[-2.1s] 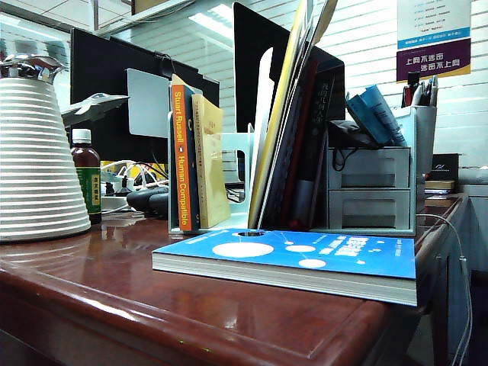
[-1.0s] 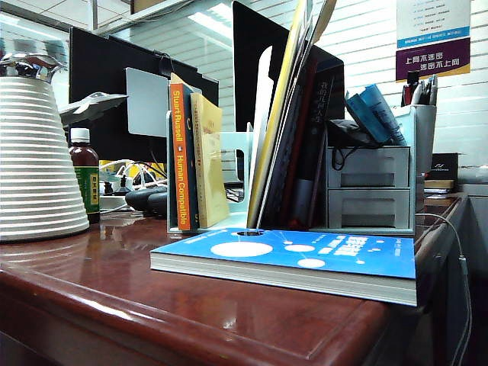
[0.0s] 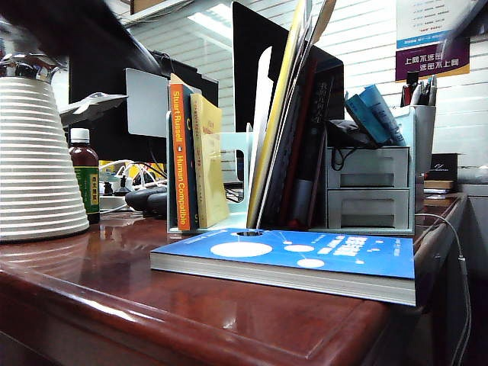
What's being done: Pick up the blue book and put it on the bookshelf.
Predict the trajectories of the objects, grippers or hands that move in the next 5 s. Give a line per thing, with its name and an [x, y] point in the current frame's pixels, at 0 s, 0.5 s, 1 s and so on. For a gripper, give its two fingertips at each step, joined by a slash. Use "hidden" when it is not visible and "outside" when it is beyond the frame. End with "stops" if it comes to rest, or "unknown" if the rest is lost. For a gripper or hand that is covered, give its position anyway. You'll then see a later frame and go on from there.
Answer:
blue book: [297, 258] [297, 258] [297, 258] [297, 258] [316, 257] [328, 254] [331, 231] [338, 156] [311, 50] [289, 36] [282, 31]
robot's left gripper: [150, 71]/[152, 69] [174, 187]/[195, 173] [161, 198]/[199, 177] [173, 253]/[212, 231] [201, 254]/[234, 224] [209, 254]/[239, 222] [221, 197]/[247, 163] [210, 67]/[234, 9] [233, 9]/outside outside outside
robot's right gripper: [439, 48]/[441, 51] [396, 121]/[460, 185] [380, 186]/[446, 248] [363, 187]/[425, 246] [367, 210]/[434, 266] [389, 244]/[402, 256] [388, 207]/[399, 217] [384, 82]/[391, 93] outside outside outside

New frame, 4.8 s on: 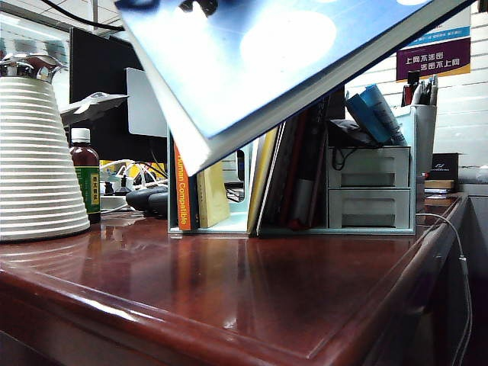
blue book: [284, 32] [281, 30] [286, 11] [236, 4] [197, 29] [210, 59] [214, 45] [226, 98] [229, 130] [228, 145] [225, 166]
robot's left gripper: outside outside outside outside outside [194, 6]/[200, 3] outside [221, 41]/[227, 40] [225, 70]/[231, 69] [228, 84]/[242, 81] [224, 91]/[247, 88]

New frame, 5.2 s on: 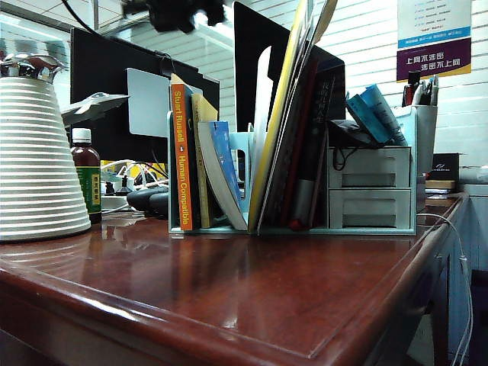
blue book: [223, 174] [221, 174] [228, 174] [224, 174] [221, 174] [223, 174] [240, 167] [232, 142] [212, 82] [205, 51] [226, 23]
robot's left gripper: [206, 59]/[228, 56] [221, 102]/[228, 101] [207, 89]/[231, 80] [211, 52]/[234, 35] [209, 116]/[238, 99] [200, 134]/[241, 112] [238, 132]/[246, 130] [228, 93]/[235, 91] outside outside outside

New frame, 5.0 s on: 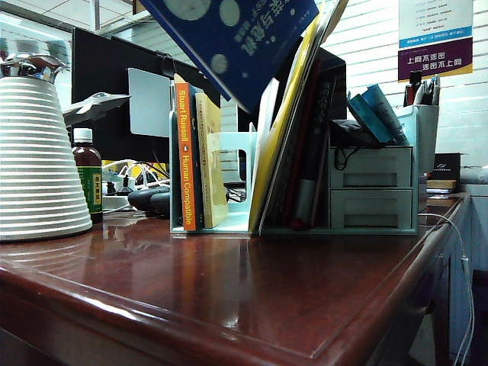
blue book: [227, 23] [207, 16] [204, 11] [217, 7] [236, 10] [250, 74] [257, 286] [259, 305] stops
robot's left gripper: outside outside outside outside outside outside [143, 42]/[146, 42] [166, 65]/[169, 64] [137, 142]/[153, 135] [67, 237]/[141, 203] [59, 251]/[136, 209]
robot's right gripper: outside outside outside outside outside outside outside outside [431, 1]/[435, 3] [438, 119]/[442, 122] [411, 171]/[415, 175]

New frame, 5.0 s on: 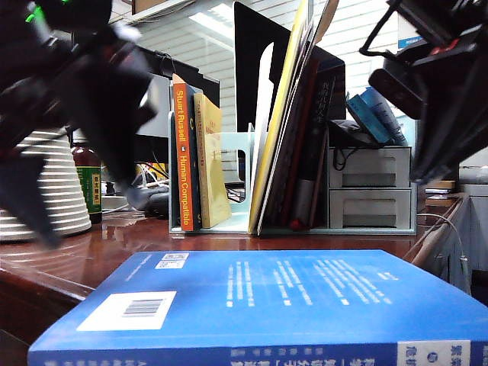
blue book: [261, 305] [264, 305] [284, 302] [313, 268] [344, 178] [297, 162] [305, 89] [308, 23] hidden hidden hidden
robot's left gripper: [62, 248]/[139, 206] [43, 339]/[134, 271] [91, 348]/[148, 297] [169, 269]/[178, 255] [221, 148]/[226, 134] [185, 123]/[189, 111] [198, 15]/[199, 2] outside outside outside outside
robot's right gripper: [412, 172]/[417, 175] [390, 164]/[393, 167] [390, 164]/[393, 167] [374, 152]/[378, 155] outside/[321, 102] outside outside outside outside outside outside

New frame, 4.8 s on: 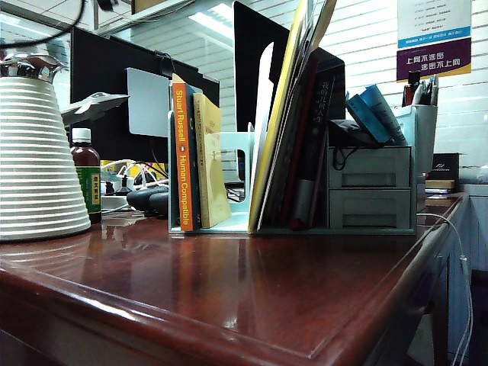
blue book: hidden hidden [223, 13] [235, 30] [244, 47] [223, 23] [232, 18] [237, 45] [232, 97] [230, 132] [229, 149]
robot's right gripper: outside outside outside outside outside outside outside outside [228, 30]/[237, 31] [233, 71]/[242, 72] [210, 49]/[252, 54]

